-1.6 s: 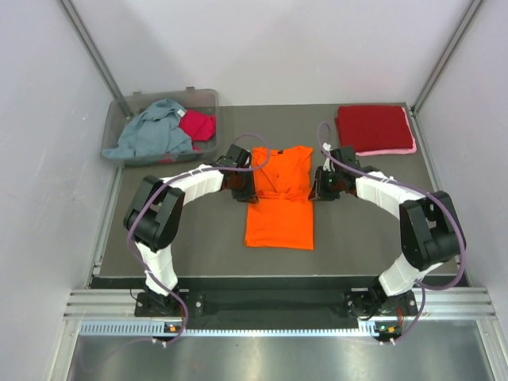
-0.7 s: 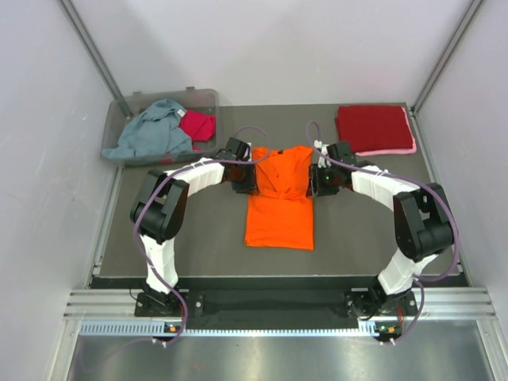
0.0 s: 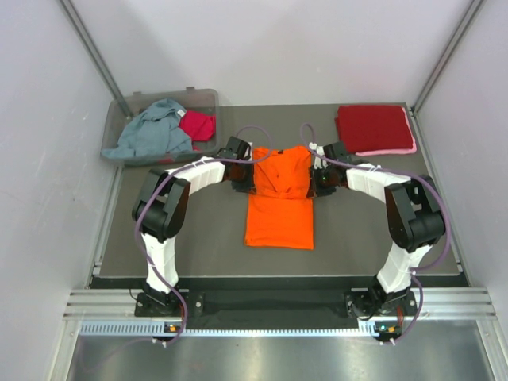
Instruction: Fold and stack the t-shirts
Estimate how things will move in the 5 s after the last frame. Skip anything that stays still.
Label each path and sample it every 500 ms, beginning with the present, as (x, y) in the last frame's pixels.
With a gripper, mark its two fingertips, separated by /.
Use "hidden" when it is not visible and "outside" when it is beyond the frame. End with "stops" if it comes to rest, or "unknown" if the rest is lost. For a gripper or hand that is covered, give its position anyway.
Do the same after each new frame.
orange t-shirt: (280, 198) (280, 197) (280, 197) (280, 196) (280, 196) (280, 196) (280, 196) (280, 196) (280, 197) (281, 202) (282, 210)
robot's left gripper: (255, 192)/(255, 192) (251, 191)/(251, 191) (250, 190)/(250, 190) (241, 186)/(247, 185) (240, 232)/(249, 229) (242, 240)/(249, 237) (249, 243)/(249, 243) (249, 243)/(249, 243) (249, 243)/(249, 243) (252, 249)/(252, 249) (260, 254)/(260, 254)
robot's right gripper: (308, 196)/(308, 196) (309, 194)/(309, 194) (310, 195)/(311, 195) (313, 192)/(322, 192) (315, 228)/(325, 234) (310, 237)/(319, 244) (308, 236)/(316, 243) (306, 239)/(314, 245) (312, 243)/(314, 245) (321, 246)/(321, 246) (331, 244)/(331, 244)

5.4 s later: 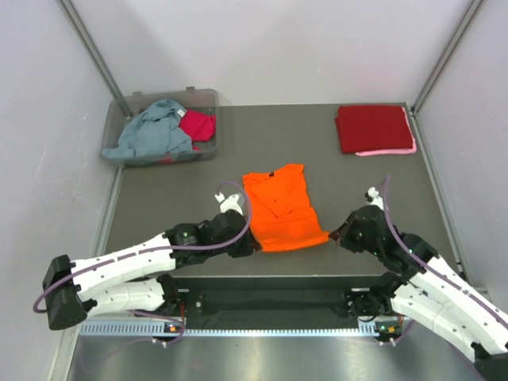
orange t-shirt: (282, 210) (280, 201) (278, 194) (277, 189) (276, 188) (275, 187) (275, 187) (275, 187) (275, 189) stops
robot's left gripper: (260, 247)/(260, 247) (247, 205)/(247, 205) (248, 175)/(248, 175) (246, 167)/(246, 167) (245, 169)/(245, 169) (239, 166)/(243, 164) (246, 196)/(252, 194) (242, 211)/(247, 209) (244, 211)/(246, 210) (240, 213)/(243, 212) (245, 173)/(251, 172)
robot's right gripper: (331, 235)/(331, 235) (317, 190)/(317, 190) (307, 166)/(307, 166) (301, 156)/(301, 156) (299, 157)/(299, 157) (295, 152)/(303, 154) (302, 178)/(315, 178) (303, 199)/(313, 199) (301, 203)/(307, 203) (303, 209)/(306, 210) (300, 182)/(309, 182)

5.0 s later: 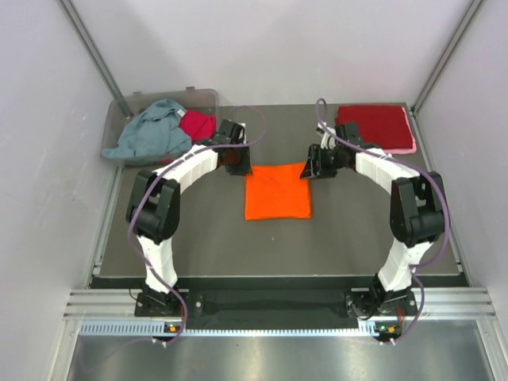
robot's left gripper: (247, 174)/(251, 174) (251, 174)/(255, 174) (250, 173)/(254, 173) (249, 163)/(254, 162) (254, 193)/(258, 191) (243, 206)/(247, 205) (255, 183)/(259, 182) (255, 191)/(258, 190) (246, 175)/(251, 174) (235, 199)/(239, 199) (234, 200)/(239, 200)
robot's right gripper: (301, 177)/(311, 178) (302, 174)/(311, 175) (305, 175)/(307, 175) (307, 172)/(313, 173) (290, 184)/(290, 184) (274, 206)/(274, 206) (279, 190)/(279, 190) (291, 198)/(291, 198) (301, 170)/(308, 171) (300, 175)/(314, 176) (298, 174)/(308, 174)

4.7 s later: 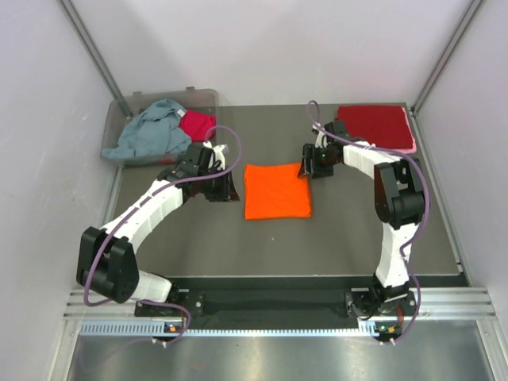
orange t-shirt: (277, 191) (276, 191) (276, 190) (276, 190) (276, 190) (288, 182) (301, 172) (314, 162) (341, 145) (356, 134) (365, 127)
robot's right gripper: (299, 177)/(312, 177) (298, 172)/(303, 173) (292, 168)/(302, 168) (293, 171)/(305, 171) (294, 173)/(302, 173) (297, 176)/(297, 176) (310, 164)/(310, 164) (328, 140)/(328, 140) (352, 117)/(352, 117) (371, 111)/(372, 111) (380, 100)/(380, 100)

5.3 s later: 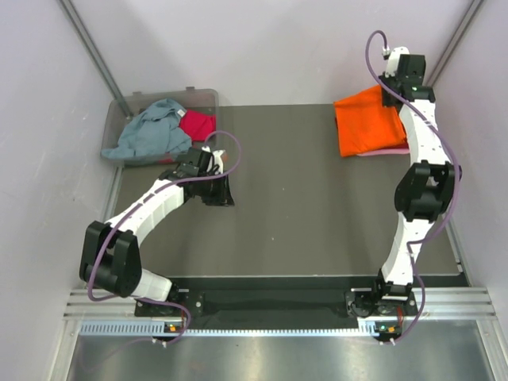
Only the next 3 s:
robot's left gripper: (229, 205)/(234, 204) (229, 207)/(233, 207) (229, 207)/(233, 207) (234, 205)/(239, 205) (232, 168)/(242, 168) (215, 178)/(236, 179) (213, 181)/(234, 181)
robot's right gripper: (387, 99)/(388, 99) (392, 99)/(393, 99) (395, 101)/(395, 101) (384, 110)/(410, 114) (367, 137)/(394, 146) (347, 181)/(367, 188) (348, 175)/(369, 183)

